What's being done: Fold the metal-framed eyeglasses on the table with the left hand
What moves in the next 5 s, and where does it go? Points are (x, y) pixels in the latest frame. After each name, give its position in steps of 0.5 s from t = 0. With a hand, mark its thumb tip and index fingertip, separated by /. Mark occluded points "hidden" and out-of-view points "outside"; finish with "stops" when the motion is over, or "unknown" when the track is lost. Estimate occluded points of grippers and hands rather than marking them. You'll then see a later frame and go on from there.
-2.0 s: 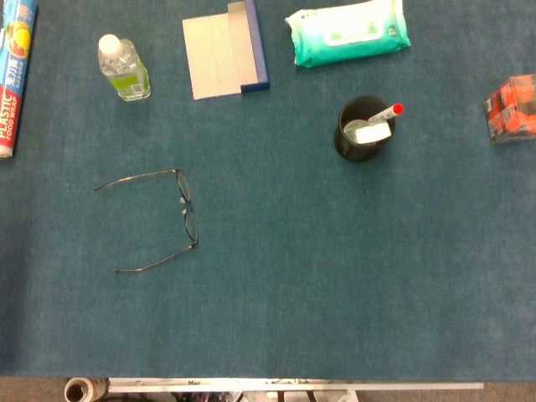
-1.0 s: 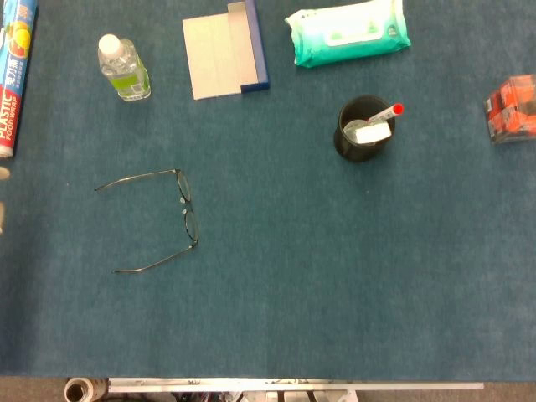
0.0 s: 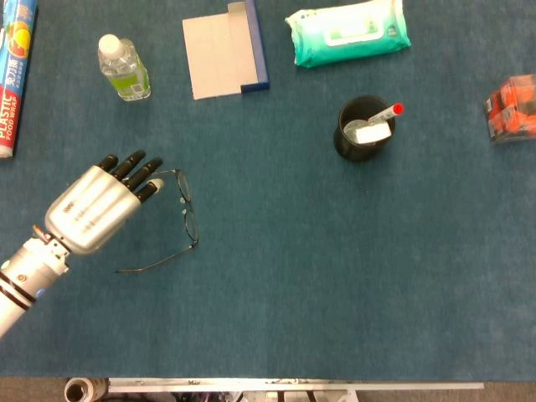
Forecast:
metal-framed eyeglasses: (156, 219) (156, 219) (156, 219) (156, 219) (152, 219) (135, 225) (114, 235) (99, 245) (94, 248) (93, 249) (88, 253)
left robot hand: (130, 201)/(161, 184) (149, 201)/(184, 173) (159, 209)/(195, 187) (160, 208)/(195, 185) (151, 203)/(183, 180) (142, 204)/(164, 197) (130, 206)/(141, 203) (115, 207)/(121, 205) (105, 206)/(113, 204) (102, 211)/(115, 207) (86, 215)/(95, 213)

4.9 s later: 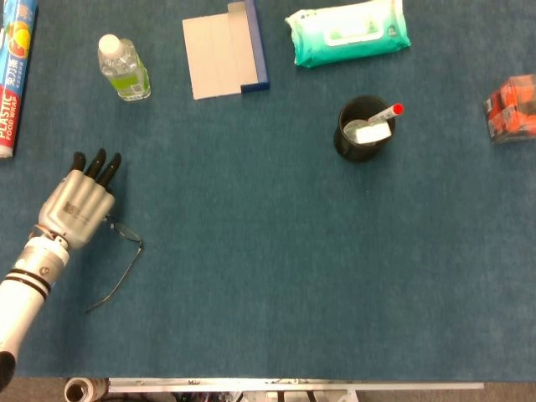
left robot hand: (90, 214)/(98, 212) (74, 219)/(82, 217) (58, 215)/(69, 210) (47, 220)/(56, 227) (52, 226)/(64, 237) (61, 225)/(76, 233) (68, 223)/(86, 229) (70, 221)/(89, 226) (71, 219)/(89, 225) (66, 223)/(82, 229) (64, 221)/(79, 229)

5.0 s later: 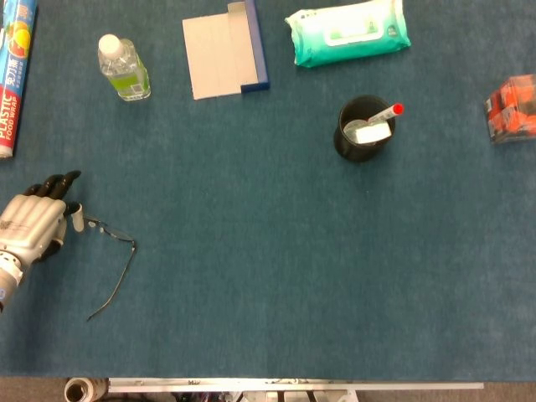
metal-framed eyeglasses: (82, 256) (87, 250) (102, 232) (123, 201) (121, 203) (115, 209) stops
left robot hand: (64, 221)/(79, 229) (73, 219)/(87, 226) (91, 216)/(106, 221) (122, 214)/(135, 218) (117, 206)/(134, 203) (75, 191)/(101, 161) (31, 174)/(43, 120) (6, 162)/(5, 92) (17, 159)/(12, 82) (44, 162)/(39, 85) (68, 168)/(65, 91)

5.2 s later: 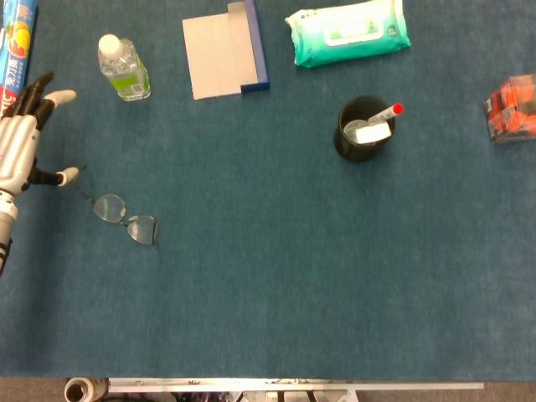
metal-framed eyeglasses: (119, 213) (131, 223) (139, 230) (142, 233) (147, 241) (154, 255) (155, 263) (154, 265) (153, 268) (154, 266) (157, 262)
left robot hand: (77, 171)/(75, 95) (91, 179)/(92, 103) (98, 184)/(101, 109) (102, 178)/(104, 102) (120, 195)/(126, 119) (134, 220)/(146, 146) (145, 240)/(157, 168) (151, 254)/(165, 185) (155, 261)/(171, 195) (162, 261)/(181, 195) (166, 259)/(189, 192)

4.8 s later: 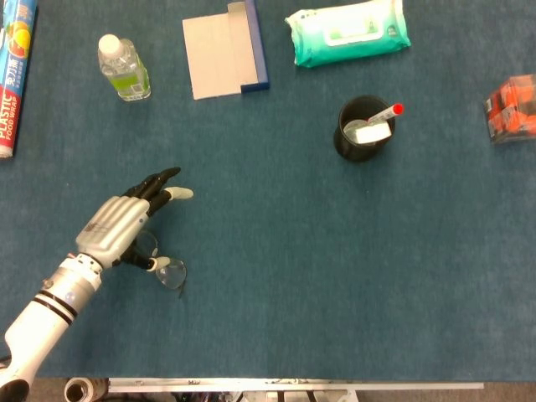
left robot hand: (168, 260)/(192, 193) (163, 257)/(185, 189) (166, 263)/(187, 196) (169, 267)/(189, 200) (166, 259)/(189, 192) (156, 264)/(191, 202) (160, 280)/(201, 221) (172, 300)/(215, 241) (186, 295)/(230, 235) (178, 274)/(219, 210) (173, 260)/(209, 193)

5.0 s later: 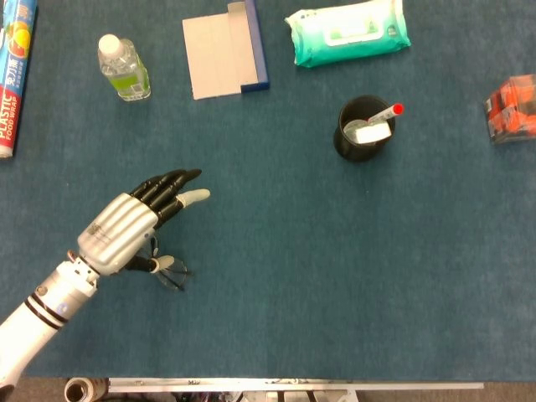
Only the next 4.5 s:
left robot hand: (173, 260)/(209, 193) (165, 250)/(198, 182) (156, 243)/(184, 174) (153, 244)/(181, 176) (145, 246)/(172, 177) (141, 249)/(166, 181) (143, 250)/(168, 185) (139, 247)/(166, 178) (91, 223)/(118, 155) (21, 207)/(36, 147)

